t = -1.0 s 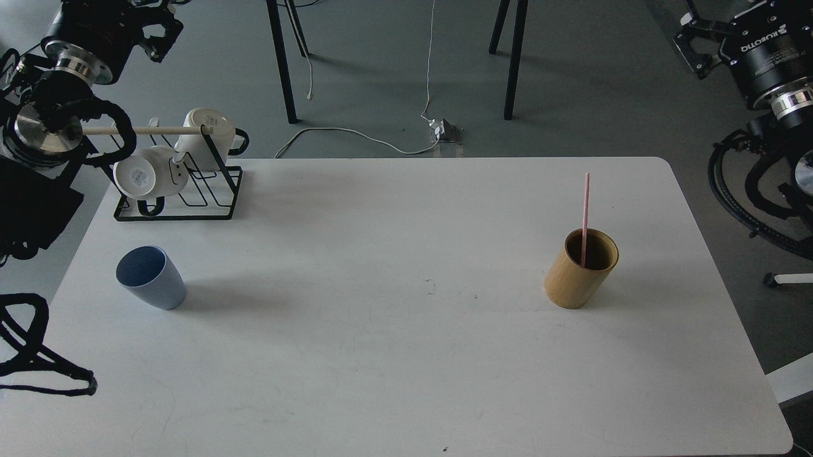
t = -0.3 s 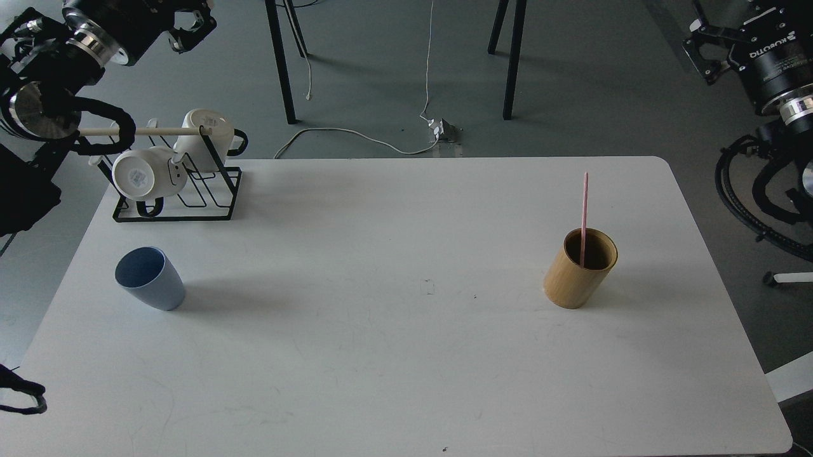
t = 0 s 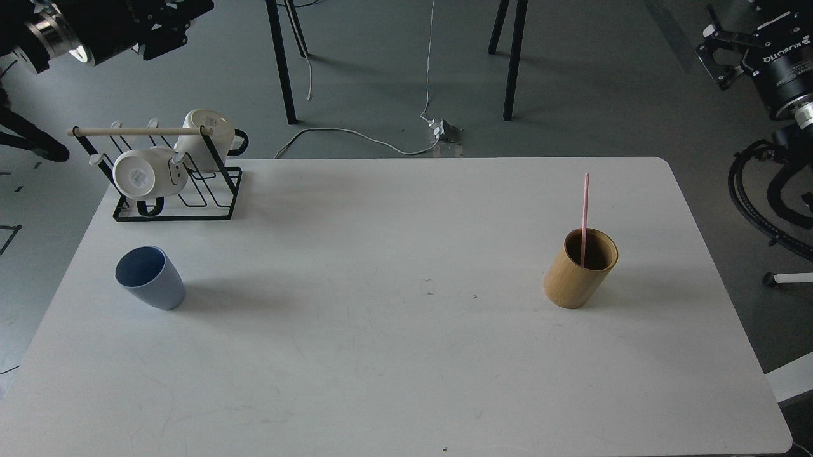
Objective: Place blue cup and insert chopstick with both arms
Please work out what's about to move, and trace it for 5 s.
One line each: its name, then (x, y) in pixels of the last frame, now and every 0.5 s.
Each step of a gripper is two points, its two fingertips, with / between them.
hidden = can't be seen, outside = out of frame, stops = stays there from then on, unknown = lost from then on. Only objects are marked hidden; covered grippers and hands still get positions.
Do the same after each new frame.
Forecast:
blue cup: (150, 277) (150, 277) (150, 277) (152, 277) (153, 277) (197, 268) (311, 243) (427, 250) (436, 276) (440, 287) (440, 287)
robot's left gripper: outside/(209, 8) (168, 119)/(129, 124) (135, 214)/(91, 210) (136, 255)/(100, 249) (129, 265)/(118, 263) (134, 246)/(133, 246) (253, 172)/(252, 172) (420, 219)/(420, 218) (436, 255)/(434, 250) (440, 251)/(425, 230) (441, 12)/(423, 61)
robot's right gripper: outside/(715, 3) outside/(709, 6) outside/(688, 11) outside/(686, 7) outside/(687, 5) outside/(691, 3) outside outside outside outside outside

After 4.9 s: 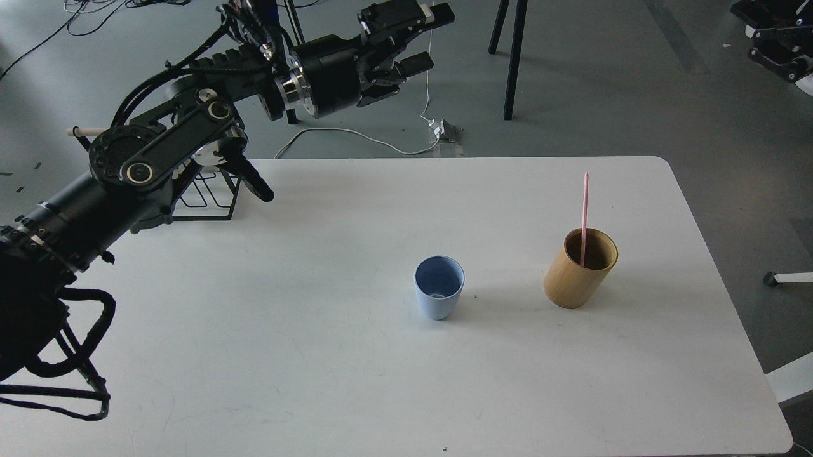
pink chopstick: (584, 231) (584, 231) (584, 231) (584, 231) (596, 226) (602, 130) (501, 137) (442, 202) (440, 237) (426, 253) (423, 256)
robot's left gripper: (458, 37)/(432, 76) outside/(298, 12) outside/(261, 33) outside/(260, 36) outside/(257, 39) outside/(255, 36) outside/(257, 32) outside/(250, 31) outside/(236, 30) outside/(238, 31) outside/(243, 31)
robot's right gripper: outside (668, 48)/(705, 65) (590, 196)/(621, 189) (573, 205)/(589, 202) (586, 208)/(586, 208) (620, 96)/(620, 96) (479, 95)/(479, 95) (442, 169)/(443, 169) (433, 213)/(438, 211) (431, 216)/(454, 209) (500, 4)/(527, 35)

